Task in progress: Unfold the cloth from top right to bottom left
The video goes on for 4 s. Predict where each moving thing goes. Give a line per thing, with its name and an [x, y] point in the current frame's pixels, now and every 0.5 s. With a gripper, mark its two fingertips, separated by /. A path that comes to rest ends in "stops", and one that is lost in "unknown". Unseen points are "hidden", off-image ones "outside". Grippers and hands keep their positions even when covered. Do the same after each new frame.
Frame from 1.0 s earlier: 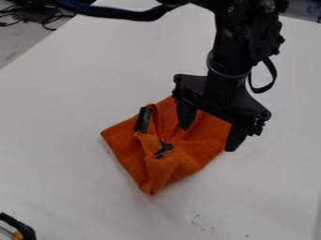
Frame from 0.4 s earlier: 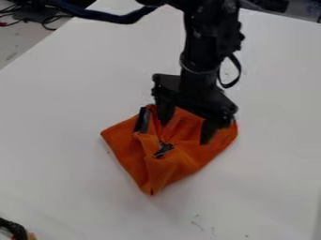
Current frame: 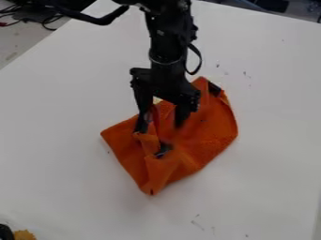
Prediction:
orange cloth: [174, 135] [174, 135] [174, 135] [174, 135] [174, 135] [171, 136] [167, 138] [153, 148] [146, 154]
black robot gripper: [144, 115]/[178, 128] [136, 113]/[169, 126] [132, 118]/[165, 130] [135, 123]/[157, 130] [139, 127]/[149, 131] [126, 123]/[132, 125] [102, 113]/[108, 115] [55, 147]/[62, 149] [35, 170]/[49, 174]

